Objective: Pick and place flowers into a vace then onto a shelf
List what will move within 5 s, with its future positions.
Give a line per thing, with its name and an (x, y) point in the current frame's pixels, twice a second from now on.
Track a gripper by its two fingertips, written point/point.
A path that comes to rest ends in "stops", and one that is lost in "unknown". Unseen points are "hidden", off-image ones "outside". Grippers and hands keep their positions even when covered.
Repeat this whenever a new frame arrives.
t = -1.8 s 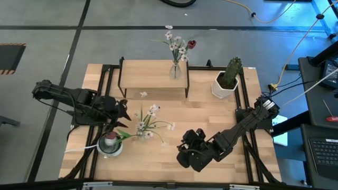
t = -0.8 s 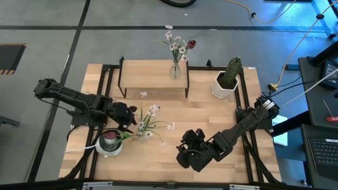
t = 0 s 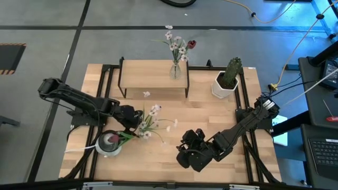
glass vase with white flowers and red tulip: (144, 127) (147, 128) (149, 126) (144, 105) (140, 82) (138, 58) (138, 51) (138, 50) stops
robot's left gripper: (144, 132)/(140, 137) (147, 133)/(143, 139) (147, 134)/(144, 139) (152, 127)/(149, 132) (146, 85)/(147, 90) (143, 70)/(144, 75) (141, 66)/(143, 70) (141, 65)/(143, 70) (139, 65)/(141, 70) (130, 67)/(134, 73) (120, 73)/(124, 78)

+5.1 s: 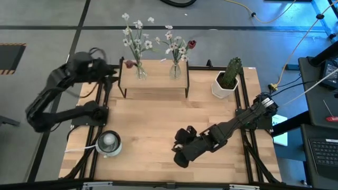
robot's left gripper: (117, 73)/(120, 78) (101, 81)/(101, 86) (99, 83)/(100, 87) (113, 81)/(114, 83) (121, 81)/(122, 82) (125, 84)/(125, 86) (129, 86)/(129, 88) (131, 88)/(131, 90) stops
robot's right gripper: (172, 150)/(175, 144) (176, 141)/(177, 133) (190, 138)/(186, 131) (205, 127)/(202, 120) (211, 115)/(209, 109) (214, 101)/(213, 94) (217, 98)/(215, 92) (221, 99)/(219, 93) (224, 98)/(223, 92) stops

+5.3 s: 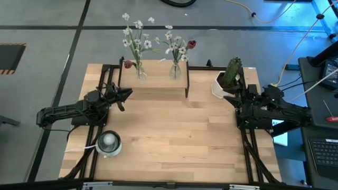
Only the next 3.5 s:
robot's right gripper: (223, 97)/(223, 90) (218, 96)/(218, 90) (215, 95)/(216, 90) (209, 102)/(211, 97) stops

